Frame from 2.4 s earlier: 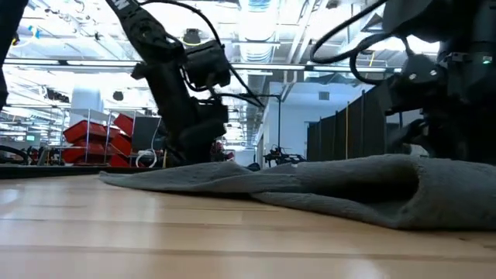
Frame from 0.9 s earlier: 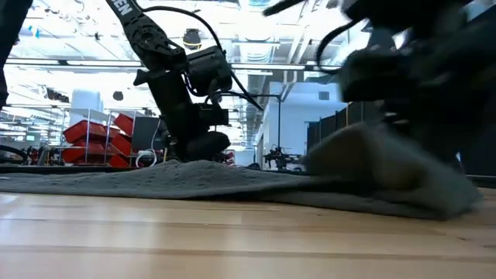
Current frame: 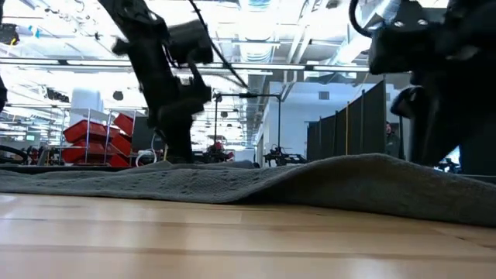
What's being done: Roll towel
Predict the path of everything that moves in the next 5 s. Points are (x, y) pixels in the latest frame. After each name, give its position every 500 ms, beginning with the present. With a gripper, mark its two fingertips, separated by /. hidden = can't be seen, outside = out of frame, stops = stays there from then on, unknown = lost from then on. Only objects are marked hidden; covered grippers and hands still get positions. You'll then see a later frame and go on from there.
grey towel: (275, 186) (256, 192) (256, 193) (252, 195) stops
left gripper: (184, 168)/(180, 166) (124, 180)/(122, 178) (111, 184)/(115, 181) (116, 154)/(121, 151) (169, 137)/(171, 134) (171, 142)/(174, 139) (160, 152)/(164, 150) (149, 162)/(155, 161) (143, 168)/(154, 165) (139, 172)/(156, 168) (136, 170)/(158, 165)
right gripper: (426, 169)/(413, 165) (490, 179)/(479, 174) (451, 170)/(436, 167) (436, 167)/(420, 164) (383, 160)/(374, 157) (374, 164)/(366, 160) (377, 171)/(369, 167) (379, 178)/(371, 173) (378, 180)/(371, 175) (377, 180)/(370, 175) (374, 177)/(368, 172)

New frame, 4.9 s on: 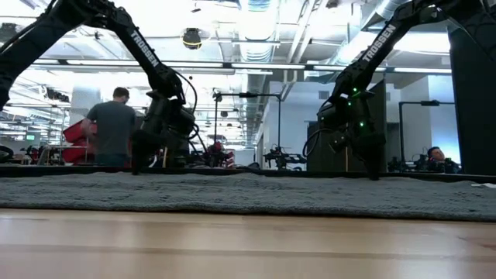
grey towel: (252, 195) (251, 183) (249, 172) (248, 160) (251, 151) (255, 144) (258, 149) (259, 167) (255, 179) stops
left gripper: (135, 175)/(158, 170) (139, 151)/(155, 147) (143, 128)/(153, 125) (147, 104)/(150, 103) (136, 94)/(139, 93) (126, 74)/(129, 74) (102, 74)/(105, 73) (78, 101)/(81, 100) (65, 128)/(69, 126) (49, 143)/(52, 142) (60, 146)/(64, 144)
right gripper: (375, 181)/(369, 176) (371, 161)/(366, 157) (367, 141)/(363, 138) (363, 121)/(360, 119) (375, 111)/(373, 110) (390, 93)/(387, 92) (425, 102)/(422, 101) (449, 106)/(445, 104) (473, 143)/(469, 140) (494, 162)/(489, 159) (494, 155)/(491, 153)

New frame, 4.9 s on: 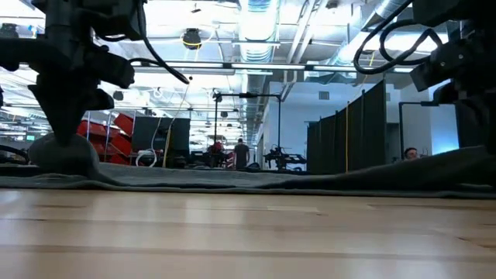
left gripper: (63, 146)/(67, 144) (49, 145)/(53, 143) (34, 143)/(40, 140) (29, 174)/(33, 170) (23, 178)/(29, 175) (18, 182)/(25, 179) (13, 184)/(21, 182) (9, 184)/(18, 182) (8, 184)/(16, 182) (10, 180)/(18, 178) (21, 176)/(28, 173)
right gripper: (494, 155)/(491, 153) (494, 155)/(494, 153) (494, 155)/(493, 153) (494, 155)/(493, 153) (494, 155)/(494, 153) (494, 155)/(494, 153) (494, 156)/(494, 154) (494, 166)/(494, 164) (494, 176)/(494, 173) (494, 175)/(492, 172) (489, 174)/(482, 171)

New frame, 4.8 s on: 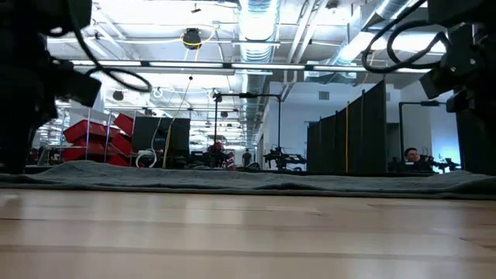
left gripper: (12, 174)/(20, 172) (33, 178)/(41, 176) (54, 181)/(61, 179) (47, 181)/(54, 179) (39, 180)/(46, 178) (35, 180)/(43, 178) (34, 180)/(42, 178) (33, 180)/(41, 178) (33, 180)/(41, 178) (54, 169)/(60, 167) (58, 163)/(64, 160)
right gripper: (494, 174)/(488, 170) (480, 176)/(473, 172) (463, 177)/(457, 174) (444, 178)/(438, 175) (425, 179)/(419, 176) (415, 179)/(410, 175) (412, 177)/(407, 174) (412, 177)/(408, 174) (409, 173)/(406, 171) (356, 154)/(352, 152) (309, 147)/(306, 144)

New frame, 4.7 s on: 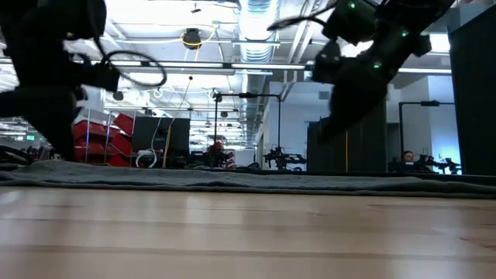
left gripper: (68, 162)/(73, 159) (52, 163)/(59, 161) (35, 165)/(45, 163) (94, 170)/(102, 166) (127, 166)/(133, 162) (136, 173)/(145, 169) (131, 186)/(144, 182) (129, 185)/(141, 182) stops
right gripper: (322, 144)/(319, 141) (301, 149)/(297, 146) (279, 155)/(276, 152) (245, 179)/(241, 174) (236, 167)/(231, 163) (233, 164)/(228, 160) (231, 162)/(226, 158) (230, 160)/(226, 156) (227, 161)/(222, 157) (210, 171)/(205, 166) (193, 180)/(188, 174)

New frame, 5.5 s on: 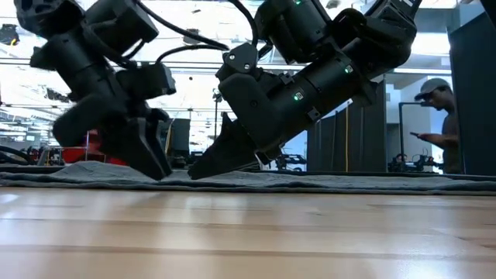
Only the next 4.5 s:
grey towel: (248, 182) (248, 182) (248, 182) (248, 182) (246, 181) (246, 181) (239, 181) (229, 181) (213, 180) (210, 178)
left gripper: (159, 181)/(171, 174) (174, 186)/(184, 178) (173, 187)/(181, 177) (176, 184)/(181, 180) (174, 175)/(178, 171) (173, 176)/(177, 172) (165, 170)/(170, 167) (155, 167)/(160, 164) (137, 160)/(143, 157) (127, 155)/(134, 152)
right gripper: (193, 180)/(188, 174) (195, 182)/(190, 177) (195, 182)/(190, 177) (198, 186)/(193, 181) (197, 177)/(192, 172) (201, 169)/(197, 164) (213, 167)/(209, 162) (213, 166)/(209, 162) (236, 174)/(231, 170) (236, 174)/(231, 170)

